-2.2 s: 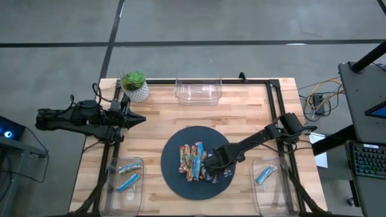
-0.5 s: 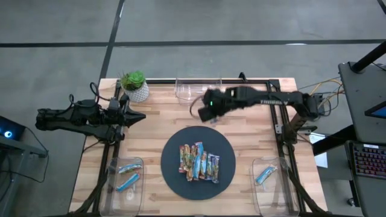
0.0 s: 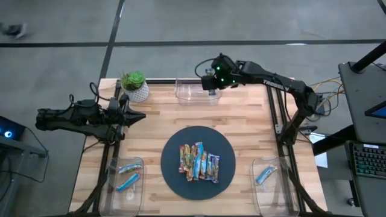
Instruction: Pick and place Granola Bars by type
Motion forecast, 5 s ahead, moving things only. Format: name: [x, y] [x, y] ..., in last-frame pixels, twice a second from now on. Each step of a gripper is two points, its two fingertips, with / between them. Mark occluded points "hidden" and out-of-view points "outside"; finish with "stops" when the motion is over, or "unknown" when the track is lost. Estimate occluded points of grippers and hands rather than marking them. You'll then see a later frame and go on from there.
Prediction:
purple granola bar: [211, 82] [209, 81] [209, 85] [209, 87] [209, 89] [209, 94] stops
robot's right gripper: [209, 86]/[210, 86] [207, 84]/[209, 84] [207, 88]/[209, 88] [210, 89]/[211, 89] [209, 90]/[213, 90] [207, 89]/[211, 89] [202, 89]/[202, 89] [199, 109]/[199, 108] [200, 132]/[200, 132] [208, 127]/[208, 127] [213, 124]/[213, 124]

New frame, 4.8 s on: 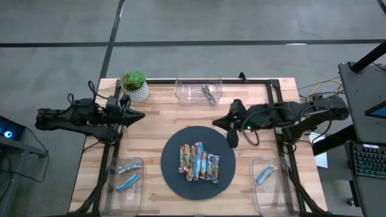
robot's left gripper: [151, 118]/[151, 118] [158, 120]/[158, 120] [166, 120]/[166, 120] [174, 122]/[174, 124] [179, 121]/[178, 130] [178, 126]/[177, 134] [180, 136]/[178, 145] [180, 144]/[176, 152] [183, 145]/[181, 153] [181, 143]/[184, 150] [182, 147]/[187, 151]
robot's right gripper: [213, 123]/[213, 123] [215, 128]/[215, 128] [216, 129]/[216, 129] [217, 130]/[217, 130] [217, 130]/[217, 130] [217, 130]/[217, 130] [217, 130]/[217, 130] [217, 130]/[217, 130] [217, 130]/[217, 130] [220, 131]/[220, 131] [224, 130]/[224, 130]

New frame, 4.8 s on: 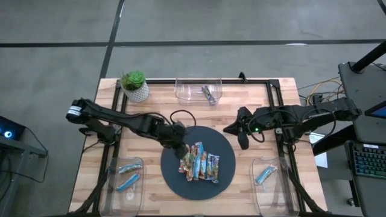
tan granola bar: [187, 157] [187, 157] [187, 157] [187, 157] [187, 157] [187, 157] [187, 157] [188, 157] [188, 157] [189, 157] [193, 150]
robot's left gripper: [181, 145]/[186, 150] [182, 149]/[187, 152] [183, 152]/[189, 154] [183, 154]/[190, 155] [183, 154]/[190, 155] [183, 154]/[189, 155] [187, 155]/[190, 156] [188, 155]/[189, 156] [189, 155]/[190, 155] [189, 155]/[190, 155] [195, 151]/[195, 151]

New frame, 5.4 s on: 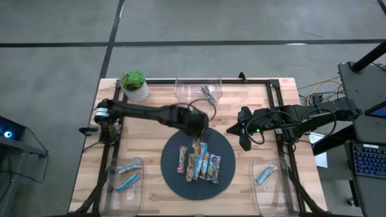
tan granola bar: [197, 136] [201, 111] [204, 111] [213, 120] [222, 119] [224, 113] [226, 109] [228, 107] stops
robot's left gripper: [199, 132]/[200, 132] [201, 105]/[202, 105] [203, 106]/[203, 106] [211, 119]/[212, 119] [223, 114]/[223, 115] [224, 109]/[224, 109] [225, 104]/[226, 105] [228, 104]/[228, 104] [231, 105]/[231, 105] stops
robot's right gripper: [227, 131]/[227, 131] [227, 131]/[227, 131] [227, 131]/[227, 131] [231, 126]/[231, 126] [236, 117]/[236, 117] [236, 110]/[236, 105] [232, 105]/[232, 97] [232, 102]/[232, 94] [233, 101]/[233, 93] [229, 102]/[229, 94] [229, 102]/[229, 94]

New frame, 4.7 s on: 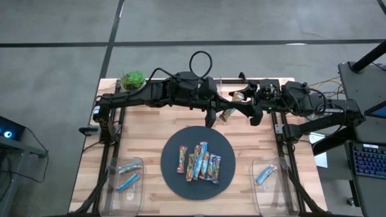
tan granola bar: [231, 107] [231, 107] [230, 107] [230, 107] [230, 107] [230, 107] [231, 107] [232, 109] [234, 112] [238, 124] [246, 142]
robot's left gripper: [232, 105]/[232, 105] [231, 105]/[231, 106] [231, 105]/[231, 106] [231, 105]/[231, 105] [231, 105]/[231, 105] [231, 104]/[232, 106] [230, 101]/[232, 109] [212, 93]/[215, 101] [198, 104]/[198, 113] [179, 103]/[179, 112] [167, 99]/[167, 108]
robot's right gripper: [229, 102]/[228, 94] [231, 101]/[231, 93] [231, 100]/[231, 94] [231, 98]/[231, 96] [231, 98]/[231, 96] [231, 98]/[231, 96] [231, 98]/[231, 96] [232, 100]/[232, 99] [233, 105]/[232, 103] [232, 109]/[232, 107] [234, 129]/[234, 128]

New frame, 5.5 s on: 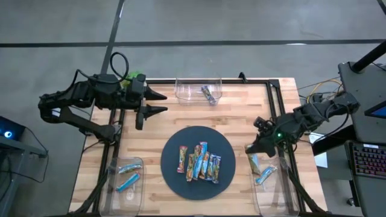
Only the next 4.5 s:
tan granola bar: [253, 160] [264, 169] [266, 178] [269, 185] [269, 187] [268, 189] hidden [260, 180] stops
robot's right gripper: [246, 153]/[246, 152] [256, 161]/[256, 160] [259, 170]/[260, 169] [262, 176]/[263, 175] [261, 179]/[262, 178] [259, 181]/[261, 180] [258, 180]/[262, 179] [262, 173]/[266, 172] [254, 171]/[257, 169] [244, 157]/[244, 157]

